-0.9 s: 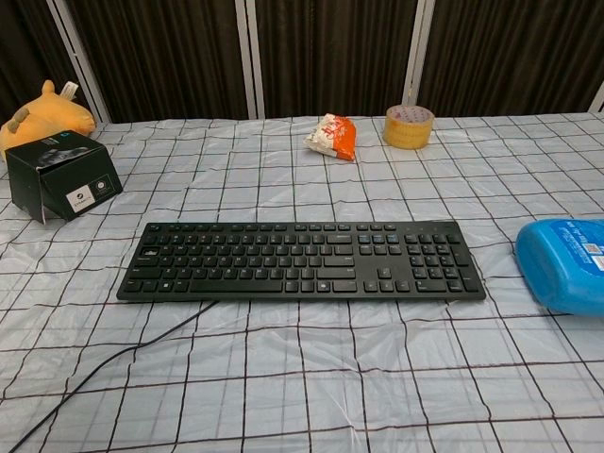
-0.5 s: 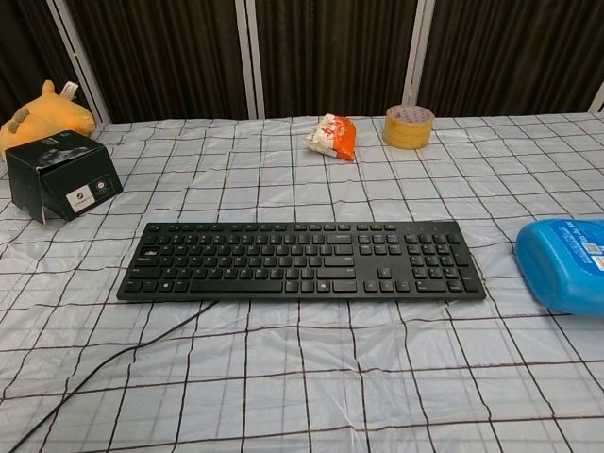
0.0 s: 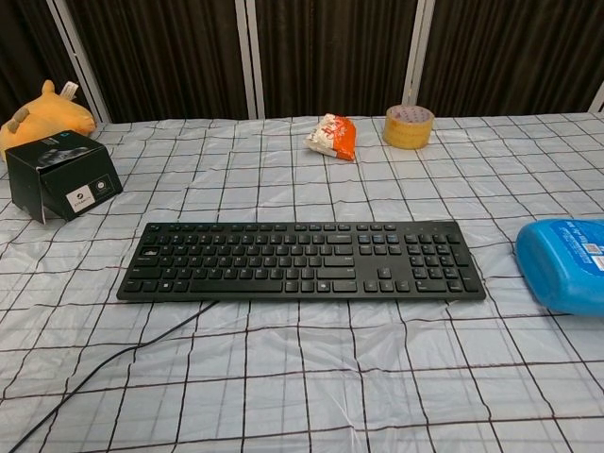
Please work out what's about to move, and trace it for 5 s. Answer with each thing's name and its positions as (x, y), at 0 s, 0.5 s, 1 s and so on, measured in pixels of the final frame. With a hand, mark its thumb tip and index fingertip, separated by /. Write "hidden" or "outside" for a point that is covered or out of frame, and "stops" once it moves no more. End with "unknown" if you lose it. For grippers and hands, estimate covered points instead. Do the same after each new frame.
five-fingered robot hand: outside outside (0, 170)/(57, 143) (69, 195)/(133, 174) (124, 239)/(186, 227) (146, 266)/(199, 258) (162, 270)/(211, 266) (171, 272)/(216, 274) (176, 274)/(216, 278) (175, 271)/(216, 275) (126, 198)/(176, 170)

